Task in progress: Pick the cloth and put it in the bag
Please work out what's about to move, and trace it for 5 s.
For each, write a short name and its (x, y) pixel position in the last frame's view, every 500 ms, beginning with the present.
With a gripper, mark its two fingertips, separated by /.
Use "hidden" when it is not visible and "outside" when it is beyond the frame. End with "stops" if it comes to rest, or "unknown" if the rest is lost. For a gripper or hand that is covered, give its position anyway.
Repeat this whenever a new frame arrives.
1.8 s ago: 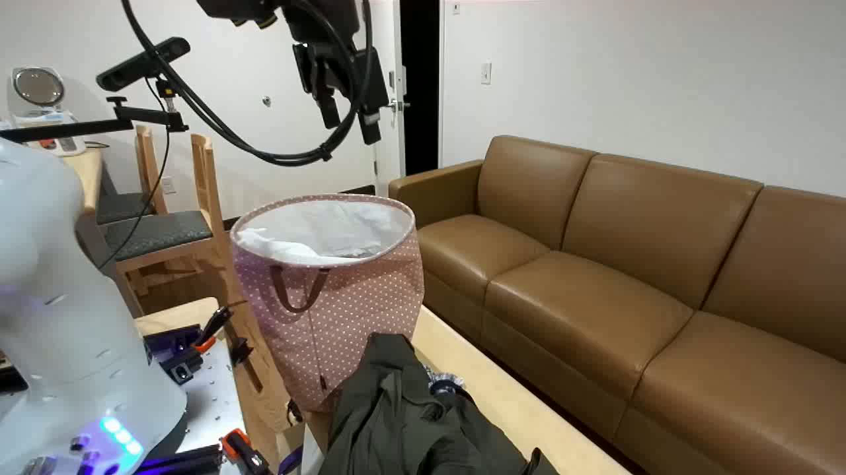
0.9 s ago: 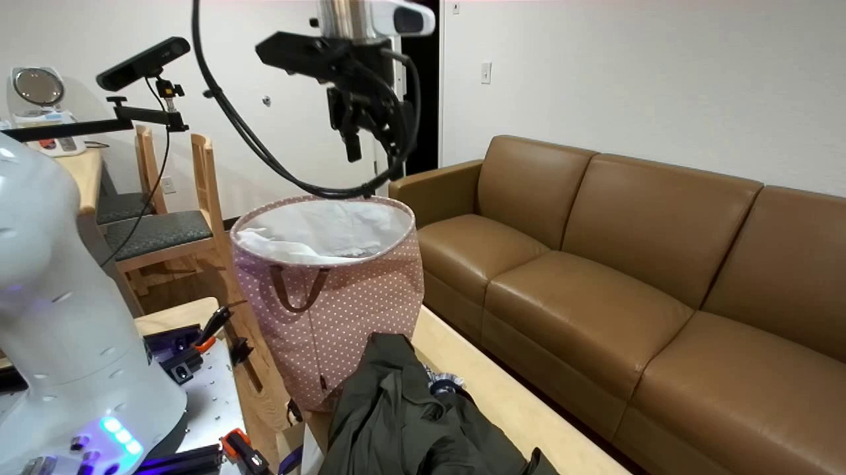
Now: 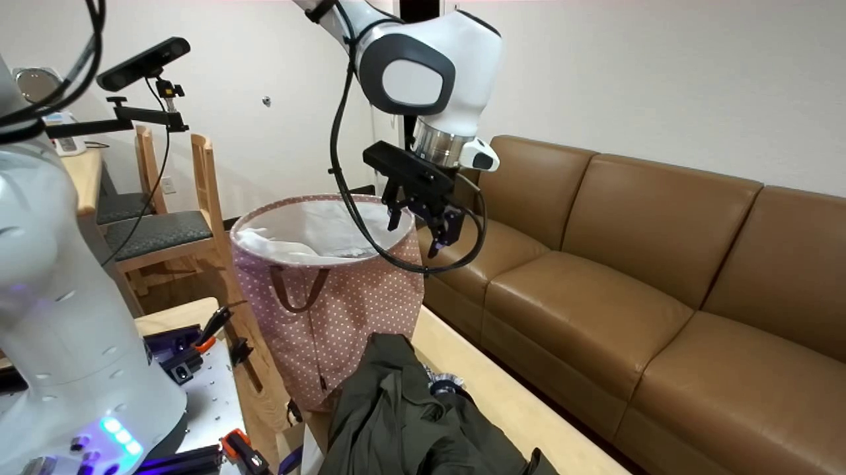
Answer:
gripper: (430, 256)/(394, 232) (428, 264)/(393, 238) (436, 319)/(408, 291) (439, 324)/(417, 296) (420, 374)/(406, 345) (405, 411)/(393, 380) (413, 442)/(405, 409) (426, 460)/(416, 429) (427, 454)/(422, 439) (434, 433)/(433, 429) (453, 383)/(451, 379)

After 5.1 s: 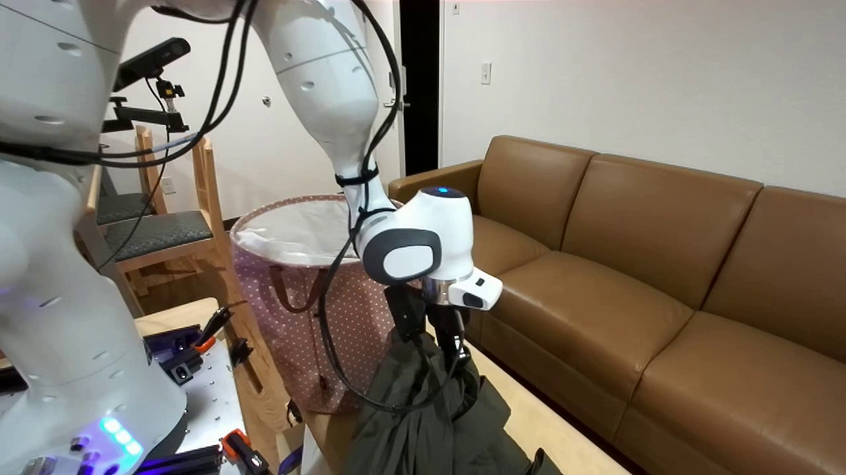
dark green jacket: (432, 417) (437, 413) (449, 395) (452, 376) (455, 350) (455, 315) (447, 289) (431, 260) (386, 212) (362, 193) (380, 237)
gripper: (452, 376)/(451, 373) (440, 366)/(438, 363) (474, 313)/(472, 310) (479, 257)/(476, 254) (488, 211)/(485, 209) (452, 108)/(449, 108) (452, 119)/(449, 119) (393, 15)/(390, 17) outside outside (321, 38)/(317, 40)

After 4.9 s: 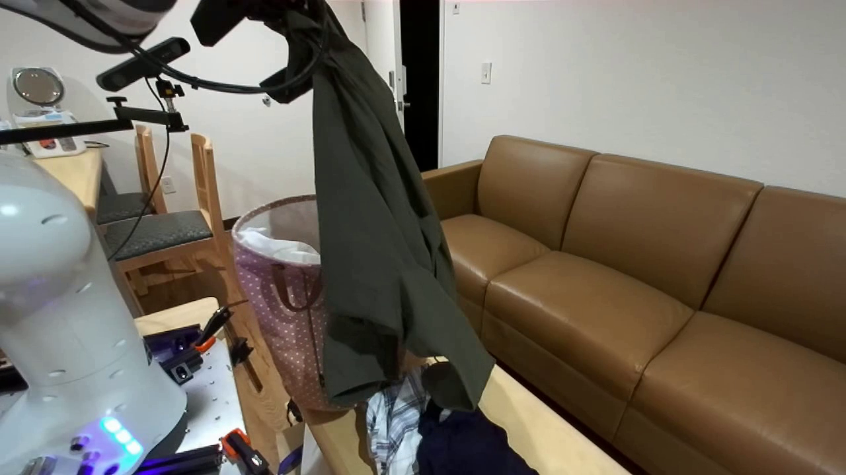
dark green jacket: (379, 230) (383, 256) (397, 285) (402, 301) (399, 308) (396, 314) stops
gripper: (314, 19)/(311, 21) (321, 90)/(317, 91) (346, 150)/(342, 150) (345, 194)/(341, 194) (332, 205)/(328, 205) (288, 263)/(285, 262) (288, 277)/(285, 276) (302, 265)/(295, 263) (319, 221)/(296, 218) (335, 195)/(303, 188) (388, 218)/(364, 197)

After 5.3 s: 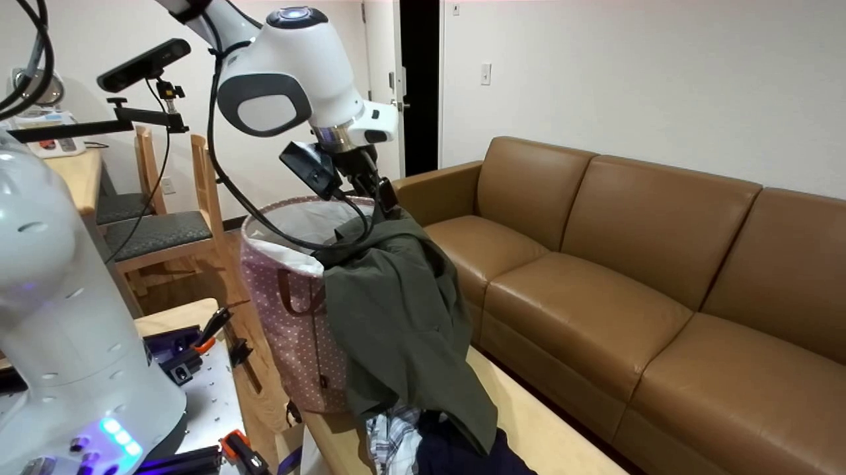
dark green jacket: (400, 317) (400, 317) (400, 317) (400, 317) (400, 317) (401, 317) (406, 317) (414, 317) (419, 316) (417, 312) (412, 302)
gripper: (388, 215)/(363, 194) (393, 203)/(377, 171) (397, 215)/(385, 179) (392, 264)/(394, 222) (349, 327)/(362, 285) (325, 366)/(347, 326) (367, 345)/(379, 305) (396, 304)/(402, 277) (406, 289)/(407, 280) (407, 265)/(406, 263) (398, 224)/(397, 222)

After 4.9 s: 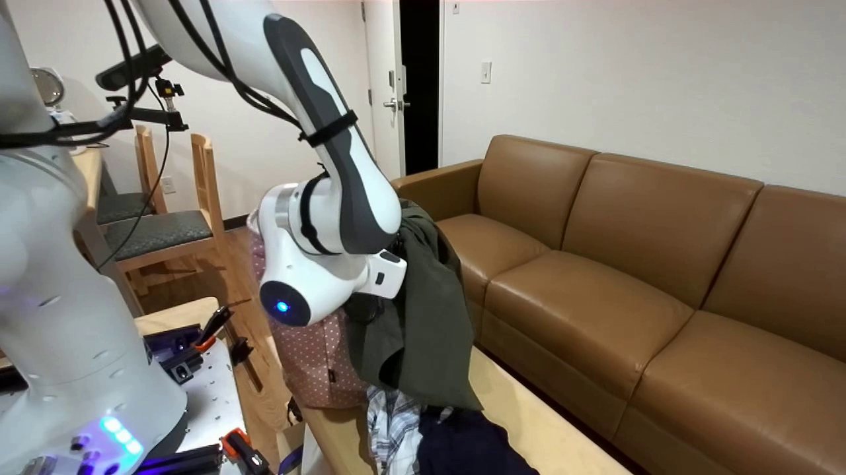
dark green jacket: (412, 303) (413, 294) (413, 291) (405, 279) (395, 266) (374, 247) (357, 233) (335, 201) (294, 153) (278, 151) (311, 202)
gripper: (398, 229)/(397, 227) (380, 211)/(378, 209) (391, 203)/(390, 202) (376, 163)/(374, 161) (365, 142)/(364, 141) (312, 118)/(311, 118) (314, 118)/(312, 118) (306, 50)/(305, 50) outside outside (300, 83)/(299, 83)

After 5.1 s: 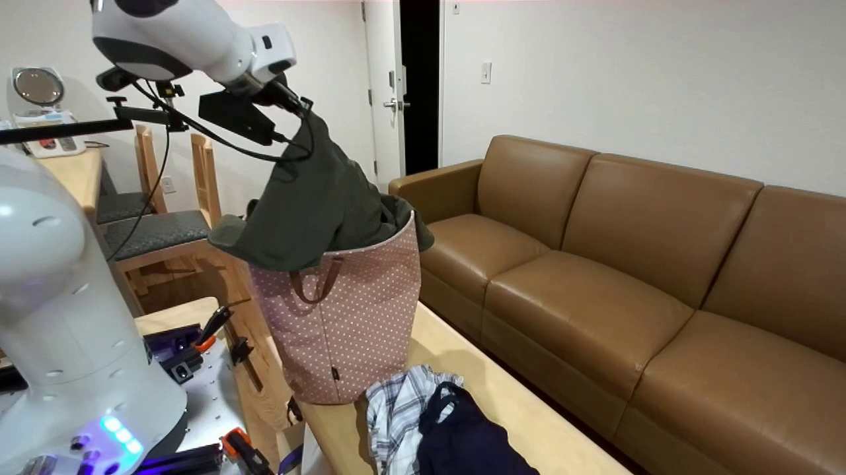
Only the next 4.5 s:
dark green jacket: (320, 215) (304, 239) (304, 241) stops
gripper: (305, 116)/(304, 115) (285, 190)/(283, 190) (274, 198)/(272, 197) (293, 197)/(292, 196) (295, 198)/(294, 197) (305, 199)/(304, 198) (319, 191)/(319, 190) (315, 217)/(316, 216) (312, 251)/(314, 250) (313, 238)/(316, 235)

